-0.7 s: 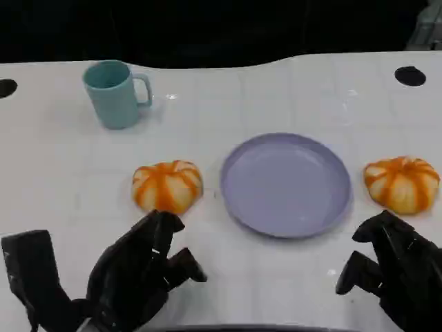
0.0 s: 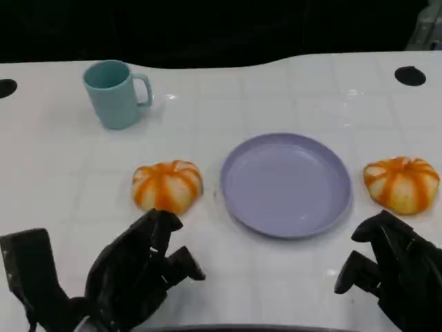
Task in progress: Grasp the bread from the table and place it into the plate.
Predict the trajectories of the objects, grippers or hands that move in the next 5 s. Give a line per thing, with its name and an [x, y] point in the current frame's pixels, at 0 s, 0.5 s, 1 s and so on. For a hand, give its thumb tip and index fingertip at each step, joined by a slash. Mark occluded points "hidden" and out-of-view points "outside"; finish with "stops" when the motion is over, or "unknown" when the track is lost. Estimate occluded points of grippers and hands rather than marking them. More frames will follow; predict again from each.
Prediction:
orange striped bread roll: [167, 187] [167, 187] [167, 187] [167, 187] [167, 187] [168, 187] [168, 187] [168, 186] [196, 143] [252, 123] [283, 139]
left robot hand: [203, 278]/[181, 225] [206, 251]/[206, 202] [192, 231]/[208, 170] [175, 221]/[200, 150] [174, 219]/[195, 157] [176, 213]/[188, 164] [175, 210]/[188, 165] [174, 207]/[186, 165] [200, 168]/[209, 128] [253, 150]/[264, 109] [285, 165]/[299, 124]

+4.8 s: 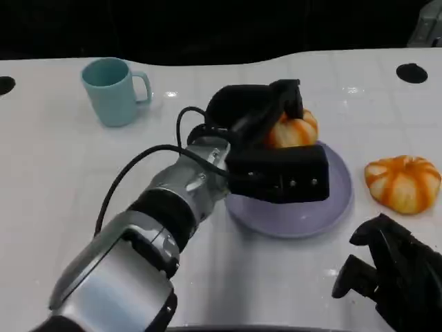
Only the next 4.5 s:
orange striped bread roll: [284, 131] [283, 151] [282, 171] [287, 203] stops
left robot hand: [283, 157]/[298, 118] [288, 177]/[301, 133] [293, 197]/[305, 149] [293, 211]/[304, 155] [289, 173]/[291, 117] [263, 174]/[257, 121] [234, 192]/[218, 140] [214, 235]/[188, 183] [203, 267]/[178, 213] [202, 280]/[180, 226]

